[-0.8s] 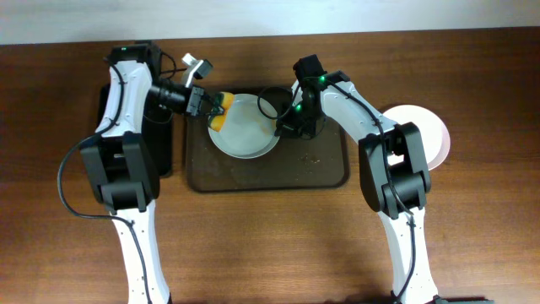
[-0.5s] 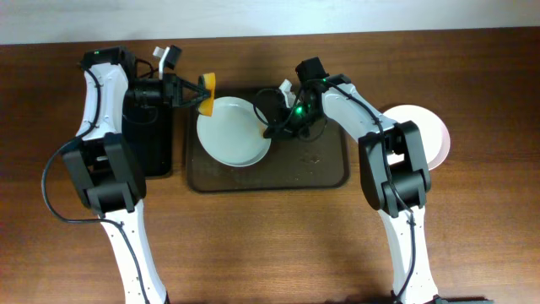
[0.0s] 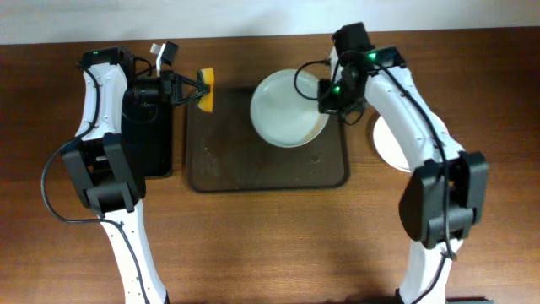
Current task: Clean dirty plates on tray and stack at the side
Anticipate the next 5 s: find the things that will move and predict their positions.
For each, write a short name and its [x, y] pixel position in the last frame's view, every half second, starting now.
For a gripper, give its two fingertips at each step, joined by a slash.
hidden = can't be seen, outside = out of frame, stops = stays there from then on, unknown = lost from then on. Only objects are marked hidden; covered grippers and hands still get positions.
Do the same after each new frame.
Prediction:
white plate: [289, 108] hidden [285, 95] hidden hidden [324, 108] [431, 122] [418, 131] [411, 137] stops
yellow and green sponge: [206, 89] [206, 92] [201, 101] [168, 119] [136, 136] stops
robot's left gripper: [209, 88]/[209, 88] [209, 91]/[209, 91] [202, 100]/[202, 100] [133, 122]/[133, 122] [102, 133]/[142, 124] [141, 80]/[182, 69] [146, 75]/[188, 66] stops
robot's right gripper: [327, 108]/[327, 108] [320, 89]/[320, 89] [312, 88]/[313, 88] [309, 90]/[309, 90] [307, 94]/[307, 93] [382, 84]/[382, 84] [466, 141]/[467, 141] [427, 145]/[439, 153] [401, 128]/[450, 137] [444, 127]/[509, 129] [389, 176]/[437, 171]

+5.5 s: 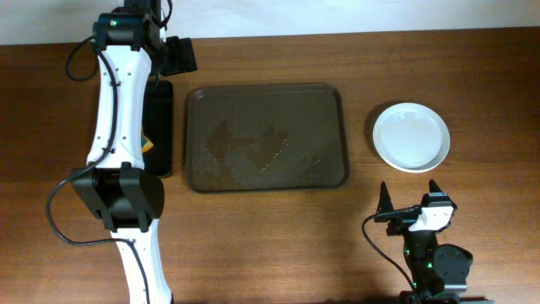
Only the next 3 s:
robot's left gripper: [146, 73]/[188, 64] [131, 56]/[176, 48] [88, 131]/[141, 120] [112, 193]/[161, 188] [118, 199]/[166, 196] stops

